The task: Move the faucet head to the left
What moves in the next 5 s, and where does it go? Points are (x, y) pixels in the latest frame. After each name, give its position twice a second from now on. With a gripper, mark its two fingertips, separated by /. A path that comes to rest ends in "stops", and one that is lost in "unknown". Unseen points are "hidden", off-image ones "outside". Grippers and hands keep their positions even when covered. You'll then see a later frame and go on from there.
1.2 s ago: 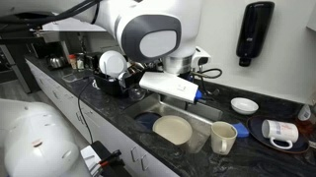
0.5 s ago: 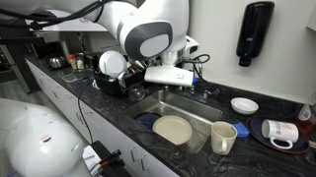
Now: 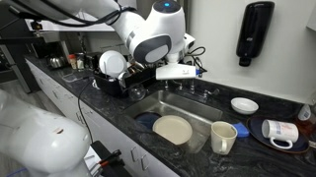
gripper: (186, 77)/(168, 78) (193, 67)/(177, 70) (196, 63)/(181, 67) (202, 66)/(187, 70) (202, 73)/(187, 76) (194, 74)/(180, 76) (193, 72)/(180, 74) (208, 69)/(193, 72) (202, 70)/(187, 73) (201, 72)/(186, 74) (197, 74)/(189, 75)

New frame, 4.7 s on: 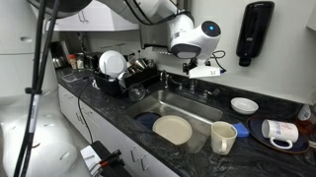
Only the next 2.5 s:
chrome gooseneck faucet: (196, 75) (196, 75) (193, 75) (190, 75) stops
gripper: (199, 73)/(188, 74) (194, 74)/(190, 75) (191, 74)/(188, 74) (179, 69)/(176, 69) (168, 64)/(165, 64) (173, 69)/(163, 71)

